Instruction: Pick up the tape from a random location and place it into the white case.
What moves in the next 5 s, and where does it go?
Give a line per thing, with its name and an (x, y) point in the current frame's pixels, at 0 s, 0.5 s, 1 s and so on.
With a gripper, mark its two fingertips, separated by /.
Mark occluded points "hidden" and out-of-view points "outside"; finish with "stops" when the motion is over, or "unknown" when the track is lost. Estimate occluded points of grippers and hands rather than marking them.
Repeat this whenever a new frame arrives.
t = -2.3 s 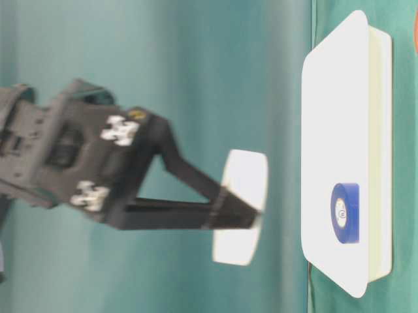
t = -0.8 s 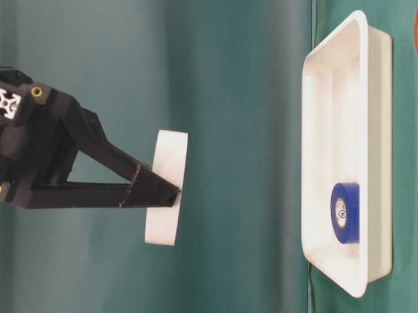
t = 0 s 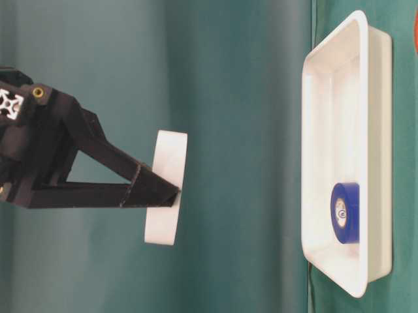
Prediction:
white tape roll: (165, 188) (166, 186) (171, 171) (179, 144) (188, 144) (223, 145) (286, 153) (330, 150) (340, 149) stops
right gripper: (178, 196)/(177, 191) (178, 195)/(177, 190) (182, 179)/(181, 175) (189, 154)/(187, 150) (198, 154)/(196, 150) (236, 155)/(232, 151) (301, 162)/(297, 159) (346, 160)/(341, 156) (355, 158)/(350, 155) (340, 157)/(335, 154) (303, 156)/(298, 152)

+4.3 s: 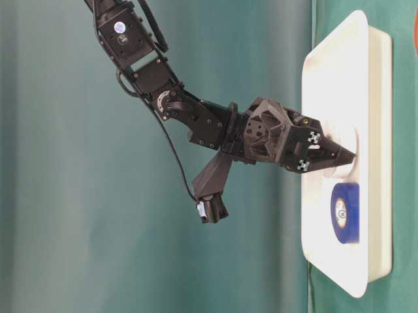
right gripper: (355, 158)/(351, 155) (318, 157)/(313, 153) (272, 152)/(265, 145) (204, 136)/(195, 123) (196, 139)/(188, 124) (192, 153)/(188, 143) (190, 166)/(189, 161) (188, 169)/(187, 164) outside outside outside

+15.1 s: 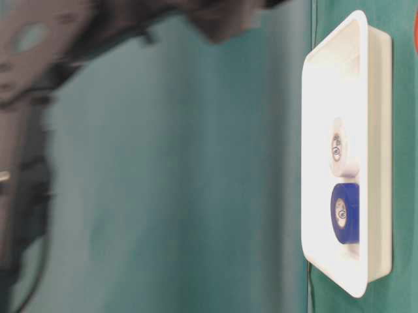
yellow tape roll: hidden hidden hidden hidden hidden hidden hidden (198, 108) (197, 116) (196, 116) (234, 109)
left gripper: outside outside outside outside outside outside outside (199, 94)/(197, 104) (198, 102)/(195, 112) (198, 101)/(195, 111) (237, 94)/(234, 104)

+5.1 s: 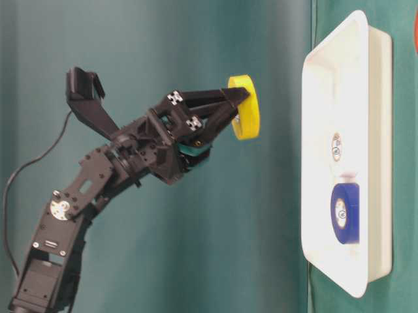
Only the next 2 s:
yellow tape roll: (244, 107) (312, 111) (339, 111) stops
left gripper: (248, 93)/(244, 102) (320, 96)/(315, 104) (350, 95)/(342, 103) (354, 92)/(339, 105) (358, 87)/(333, 108)

